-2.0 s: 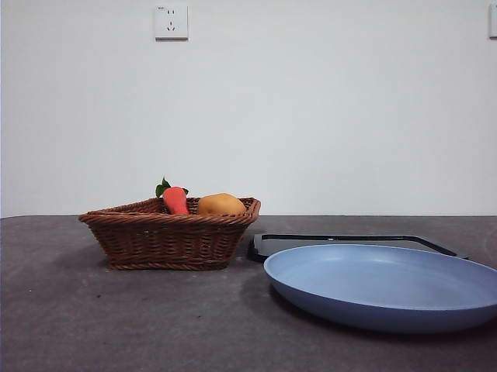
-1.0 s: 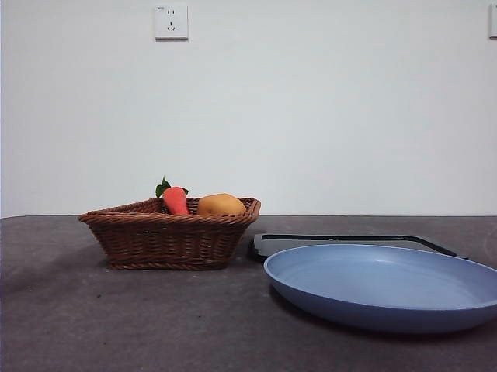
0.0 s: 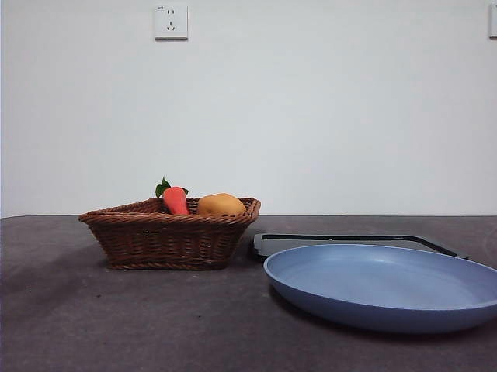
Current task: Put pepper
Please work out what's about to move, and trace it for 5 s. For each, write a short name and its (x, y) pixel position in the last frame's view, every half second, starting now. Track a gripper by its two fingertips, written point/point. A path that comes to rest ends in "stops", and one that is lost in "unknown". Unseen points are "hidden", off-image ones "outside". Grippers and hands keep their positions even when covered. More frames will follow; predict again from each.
blue plate: (388, 288) (388, 288) (388, 288) (386, 289) (402, 199) (413, 128) (414, 114) (414, 113) (397, 126) (347, 166) (326, 189)
green pepper: hidden hidden hidden hidden hidden hidden hidden hidden hidden (278, 126) (287, 156)
left gripper: outside outside outside outside (34, 60)/(65, 30) (145, 143)/(176, 136) (146, 237)/(176, 234) (150, 245)/(171, 243) (166, 222)/(186, 221) (218, 163)/(244, 164) (250, 163)/(277, 167)
right gripper: outside (460, 225)/(495, 228) (457, 268)/(495, 274) (467, 284)/(495, 291) (486, 184)/(495, 193) outside outside outside outside (411, 184)/(436, 184) (413, 187)/(439, 186)

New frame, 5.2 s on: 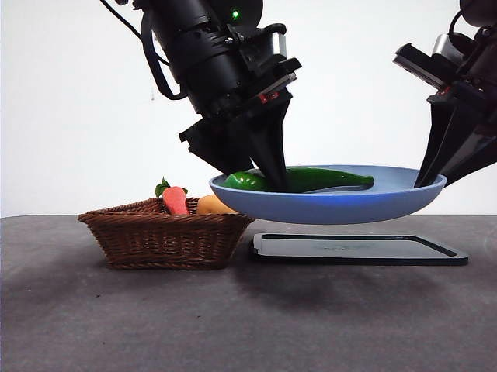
blue plate: (328, 194) (328, 188) (356, 183) (348, 226) (350, 235) stops
green pepper: (295, 181) (298, 173) (339, 173) (339, 219) (342, 229) stops
left gripper: (257, 188)/(283, 191) (248, 126)/(273, 113) outside outside outside outside outside outside outside outside outside
right gripper: (415, 188)/(442, 188) (417, 185)/(442, 187) (432, 180)/(444, 188) (410, 224)/(416, 233) (412, 208)/(425, 217) (412, 140)/(435, 150) outside outside outside outside outside

